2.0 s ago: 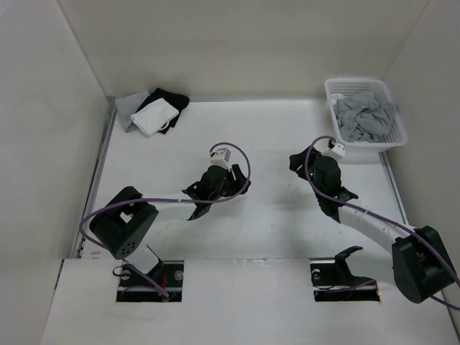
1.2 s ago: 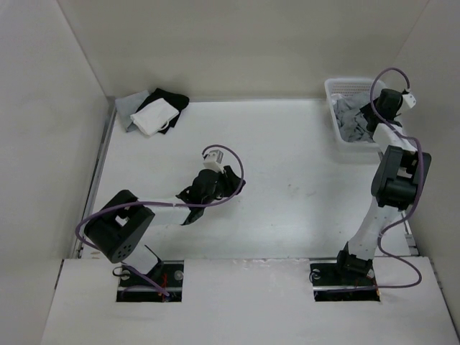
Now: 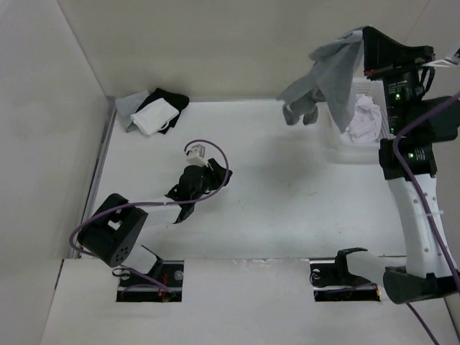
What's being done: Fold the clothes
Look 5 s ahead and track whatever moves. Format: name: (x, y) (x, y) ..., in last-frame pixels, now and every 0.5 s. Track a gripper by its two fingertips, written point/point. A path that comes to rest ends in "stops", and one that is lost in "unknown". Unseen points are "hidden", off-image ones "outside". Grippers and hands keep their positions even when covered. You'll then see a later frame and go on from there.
grey tank top: (328, 78) (274, 189) (265, 115) (244, 158) (236, 169) (237, 170) (238, 170) (236, 191) (236, 191) (245, 187) (240, 190)
robot's left gripper: (223, 172)/(231, 171) (195, 165)/(203, 161) (199, 167)/(206, 162) (189, 160)/(196, 156) (177, 186)/(182, 181) (189, 196)/(199, 191) (198, 179)/(200, 178) (161, 177)/(169, 169) (165, 193)/(174, 187) (183, 199)/(186, 198) (208, 180)/(211, 179)
robot's right gripper: (372, 25)/(372, 25) (287, 75)/(287, 75) (277, 71)/(277, 71) (225, 111)/(225, 111) (251, 179)/(252, 179) (271, 188)/(277, 190) (267, 186)/(267, 186) (282, 183)/(292, 187) (278, 195)/(287, 198) (274, 194)/(275, 195) (268, 192)/(268, 192)

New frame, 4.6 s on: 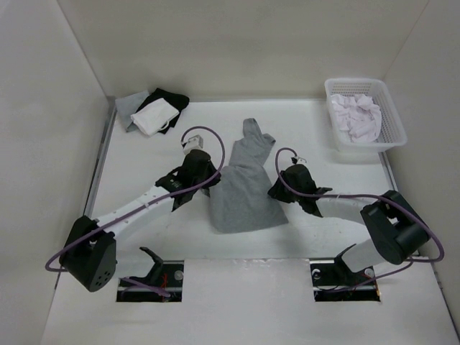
grey tank top: (247, 187) (238, 192) (232, 193) (245, 179) (246, 177) (246, 177) (246, 177) (244, 177) (244, 178) (244, 174) (244, 170)
robot's left gripper: (217, 175)/(219, 174) (184, 183)/(195, 176) (181, 196)/(192, 193) (210, 167)/(214, 166) (173, 183)/(181, 178) (171, 192)/(177, 188) (174, 190)/(176, 189) (172, 186)/(174, 185) (171, 190)/(172, 189) (171, 188)/(172, 187) (171, 166)/(172, 165)
robot's right gripper: (269, 192)/(273, 193) (268, 192)/(268, 192) (277, 187)/(277, 187) (285, 184)/(285, 184) (283, 178)/(288, 181) (280, 178)/(285, 181) (279, 181)/(288, 185) (289, 205)/(297, 208) (287, 212)/(292, 214) (285, 212)/(285, 213) (288, 186)/(288, 186)

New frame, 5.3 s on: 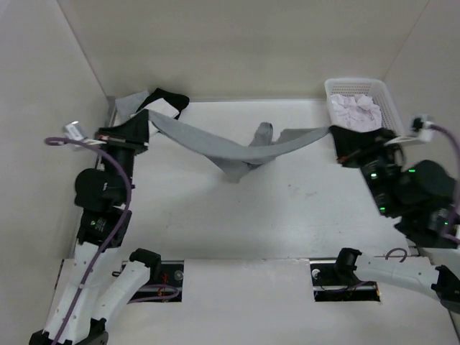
grey tank top: (239, 147) (244, 138) (244, 107) (240, 59) (237, 122) (225, 177) (222, 177) (223, 159) stops
robot's left gripper: (144, 110)/(145, 109) (76, 51)/(77, 50) (156, 59)/(158, 57) (140, 18)/(142, 16) (154, 124)/(156, 122) (159, 193)/(160, 191) (163, 151)/(165, 150) (160, 139)/(165, 132) (162, 191)/(168, 184) (165, 191)/(169, 185) (167, 188)/(169, 185)
robot's right gripper: (333, 123)/(333, 123) (421, 32)/(421, 32) (314, 39)/(314, 39) (336, 0)/(336, 0) (310, 130)/(310, 130) (289, 213)/(289, 213) (286, 149)/(286, 149) (280, 118)/(287, 122) (274, 177)/(275, 177) (279, 184)/(286, 187) (277, 186)/(280, 188)

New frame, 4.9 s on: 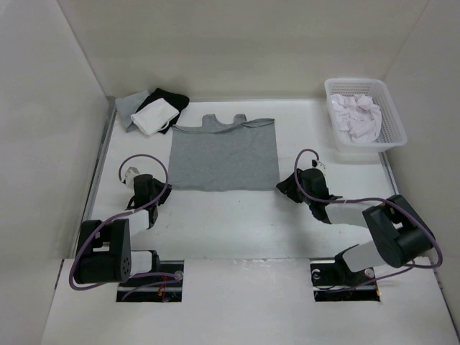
grey tank top: (224, 155) (224, 155) (230, 183) (233, 185) (236, 179) (235, 182) (237, 188) (240, 195) (233, 194) (225, 193) (221, 193)
robot's left gripper: (167, 188)/(169, 185) (168, 185)/(169, 184) (145, 149)/(147, 148) (162, 153)/(163, 152) (177, 136)/(178, 134) (169, 153)/(170, 151) (166, 183)/(167, 182) (163, 200)/(166, 196) (201, 200)/(204, 197) (173, 194)/(177, 189) (179, 189)/(183, 185)
robot's right gripper: (278, 185)/(283, 189) (278, 185)/(278, 185) (312, 166)/(312, 166) (302, 165)/(302, 165) (289, 132)/(289, 132) (301, 157)/(301, 157) (307, 184)/(307, 184) (300, 196)/(305, 201) (300, 195)/(305, 199) (284, 196)/(292, 201) (271, 197)/(275, 199)

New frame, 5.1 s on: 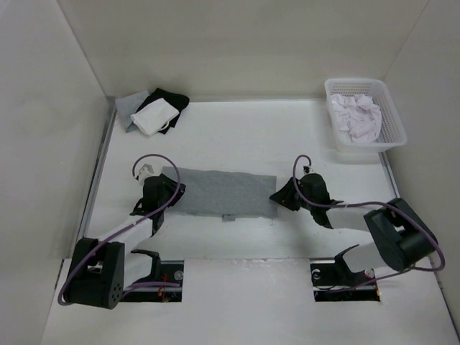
grey tank top: (221, 193) (228, 194) (250, 192) (234, 191) (229, 191) stops
robot's left gripper: (179, 189)/(183, 185) (189, 185)/(193, 182) (210, 180)/(215, 177) (190, 168)/(195, 164) (194, 173)/(198, 169) (200, 172)/(205, 169) (194, 168)/(198, 164) (189, 167)/(193, 163) (214, 170)/(216, 168) (214, 162)/(216, 161) (211, 163)/(213, 161)
robot's right gripper: (271, 197)/(275, 199) (278, 192)/(278, 192) (279, 174)/(279, 174) (218, 175)/(218, 175) (228, 182)/(229, 182) (229, 182)/(229, 182) (218, 186)/(218, 186) (213, 198)/(213, 198) (219, 201)/(219, 201) (234, 178)/(234, 178) (246, 176)/(246, 176)

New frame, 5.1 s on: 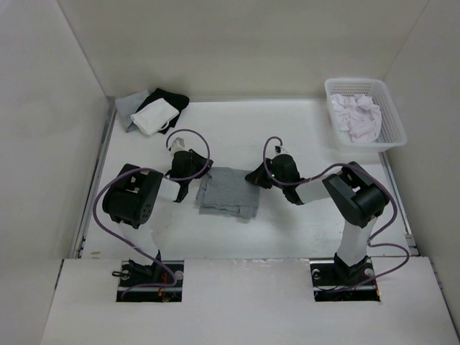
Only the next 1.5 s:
robot's left gripper: (210, 162)/(212, 161) (196, 148)/(202, 144) (179, 173)/(189, 166) (183, 181)/(193, 175)
robot's right gripper: (247, 176)/(247, 176) (253, 156)/(259, 159) (298, 157)/(308, 165) (303, 165)/(303, 165)

